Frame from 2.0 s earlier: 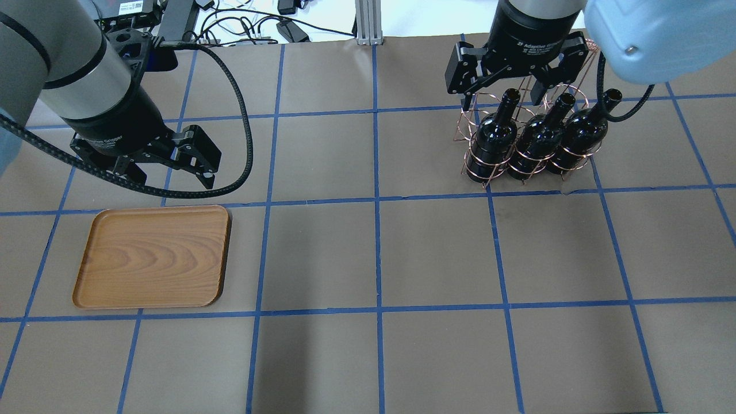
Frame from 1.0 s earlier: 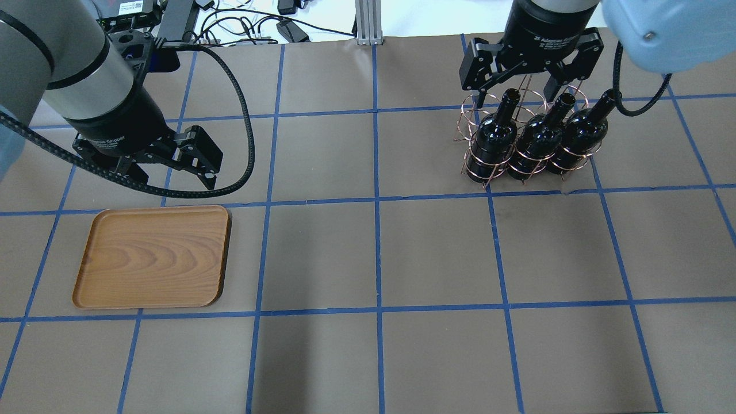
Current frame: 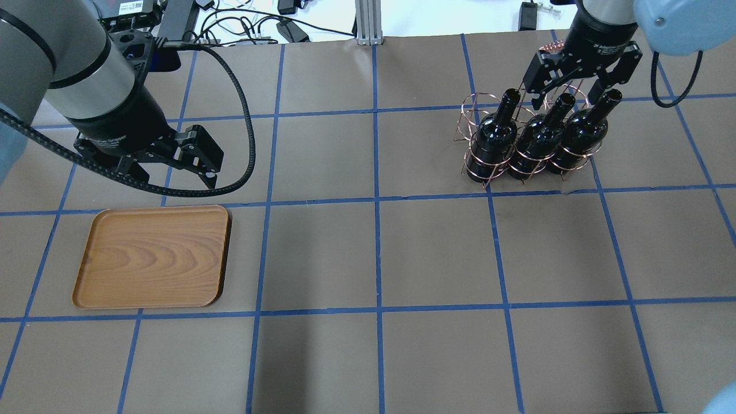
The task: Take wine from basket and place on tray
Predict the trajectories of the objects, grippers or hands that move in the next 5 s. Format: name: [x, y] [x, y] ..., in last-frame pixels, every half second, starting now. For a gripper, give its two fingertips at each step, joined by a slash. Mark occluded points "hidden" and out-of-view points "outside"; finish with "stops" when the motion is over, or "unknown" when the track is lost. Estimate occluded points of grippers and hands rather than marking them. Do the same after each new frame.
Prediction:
dark wine bottle: [539, 138] [539, 138] [540, 138] [549, 125] [568, 114] [534, 170] [472, 211] [385, 212] [345, 218] [325, 225] [314, 229]
robot's left gripper: [147, 185]/[210, 185] [147, 185]/[210, 185] [146, 185]/[209, 185] [142, 180]/[206, 181] [127, 174]/[191, 175] [102, 178]/[169, 179] [77, 171]/[144, 174] [30, 176]/[98, 174] [15, 185]/[82, 180] [17, 186]/[84, 180] [26, 183]/[91, 176]
robot's right gripper: [540, 104]/[593, 99] [537, 107]/[583, 103] [547, 110]/[569, 108] [559, 93]/[578, 91] [588, 72]/[611, 69] [565, 134]/[588, 133] [472, 178]/[494, 179] [372, 184]/[391, 187] [314, 189]/[331, 194] [301, 195]/[318, 202] [298, 198]/[320, 207]

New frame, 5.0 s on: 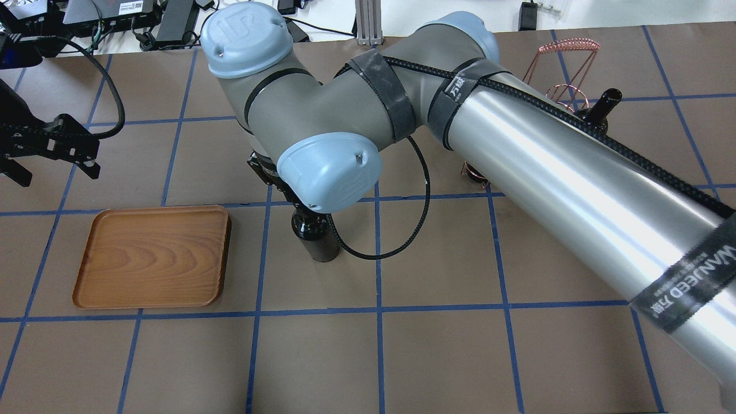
dark wine bottle: [314, 229] [314, 229] [314, 229] [314, 229] [314, 229] [314, 229] [314, 229] [314, 229] [309, 221] [262, 189] [208, 208]
robot's left gripper: [27, 183]/[92, 176] [68, 177]/[127, 162] [142, 165]/[200, 157] [229, 182]/[287, 184] [262, 204]/[316, 207] [277, 213]/[324, 216] [283, 216]/[323, 220] [288, 215]/[318, 219] [293, 211]/[310, 213] [235, 169]/[255, 172] [128, 154]/[146, 156]
robot's right gripper: [297, 197]/[321, 207] [303, 167]/[353, 185] [387, 136]/[448, 137] [482, 117]/[549, 110] [496, 101]/[564, 96] [494, 93]/[562, 89] stops

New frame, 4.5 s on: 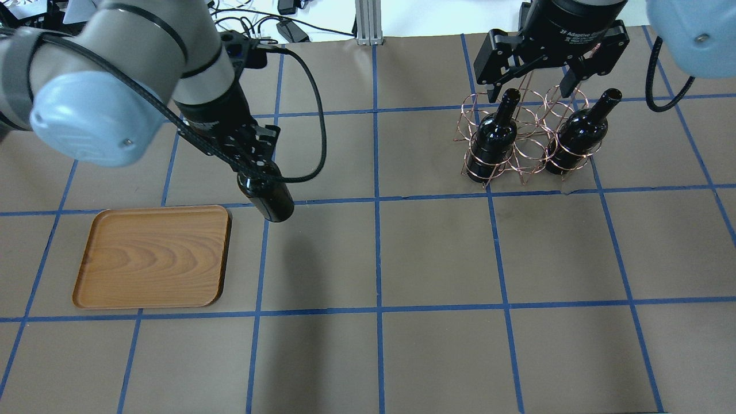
dark wine bottle: [263, 189] [210, 207] [156, 226] [113, 241] [117, 245] stops
robot's left gripper: [238, 171]/[257, 173] [131, 154]/[149, 156] [77, 200]/[94, 202] [61, 226]/[77, 227] [64, 227]/[80, 228] [64, 225]/[83, 226] [25, 212]/[78, 210] [44, 197]/[107, 191] [82, 192]/[149, 186] [102, 189]/[167, 187] [124, 184]/[188, 185]

